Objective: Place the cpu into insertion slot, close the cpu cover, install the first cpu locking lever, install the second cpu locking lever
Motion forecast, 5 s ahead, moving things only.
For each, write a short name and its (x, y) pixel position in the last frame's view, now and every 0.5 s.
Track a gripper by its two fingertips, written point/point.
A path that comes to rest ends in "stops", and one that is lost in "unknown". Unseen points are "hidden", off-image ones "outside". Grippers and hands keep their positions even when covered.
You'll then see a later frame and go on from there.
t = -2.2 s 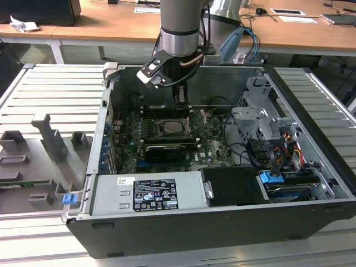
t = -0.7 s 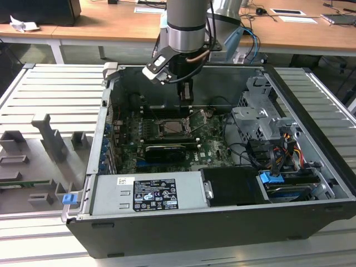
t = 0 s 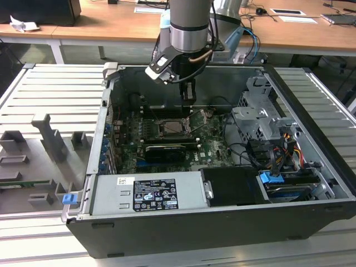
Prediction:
gripper: (185, 113)/(185, 113) (187, 113)/(187, 113) (189, 113)/(189, 113) (200, 113)/(199, 113) (202, 113)/(202, 113) (205, 113)/(205, 113) (208, 113)/(208, 113) (211, 113)/(211, 113) (213, 114)/(213, 113) (212, 117)/(212, 117) (209, 117)/(209, 117)

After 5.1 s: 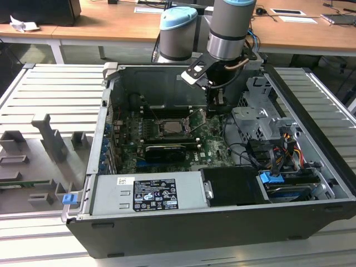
metal cpu cover: (195, 120) (195, 120) (194, 119) (192, 119) (190, 118) (188, 118) (185, 119) (181, 121) (177, 124) (174, 127) (174, 127)
gripper: (209, 117)/(209, 117) (209, 117)/(209, 117) (208, 118)/(208, 117) (204, 118)/(204, 117) (200, 118)/(200, 118) (197, 118)/(196, 118) (192, 118)/(192, 118) (187, 119)/(187, 119) (183, 121)/(183, 121) (178, 122)/(178, 122) (175, 122)/(175, 122)

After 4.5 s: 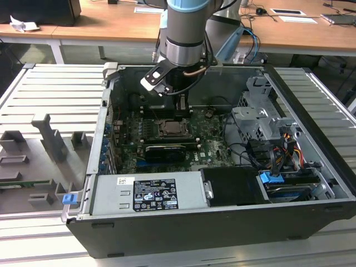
gripper: (178, 122)/(178, 122) (175, 122)/(175, 122) (174, 122)/(174, 122) (174, 121)/(174, 121) (174, 117)/(174, 117) (175, 114)/(175, 113) stops

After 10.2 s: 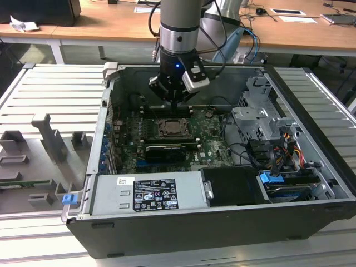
gripper: (173, 113)/(173, 113) (173, 113)/(173, 113) (168, 114)/(168, 114) (164, 114)/(164, 114) (162, 114)/(162, 114) (158, 114)/(158, 114) (155, 114)/(154, 114) (150, 114)/(150, 114) (147, 114)/(146, 114) (144, 113)/(143, 113) (143, 111)/(143, 111)

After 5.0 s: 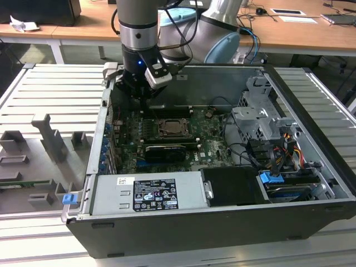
metal cpu locking lever: (153, 113) (153, 113) (153, 113) (153, 113) (153, 113) (154, 112) (155, 112) (156, 112) (158, 111) (159, 111) (167, 113)
gripper: (143, 111)/(143, 111) (143, 110)/(143, 110) (143, 109)/(143, 109) (143, 109)/(143, 109) (144, 109)/(144, 109) (145, 109)/(145, 109) (147, 109)/(147, 109) (150, 109)/(149, 109) (152, 109)/(152, 109) (155, 109)/(154, 109) (158, 109)/(158, 109)

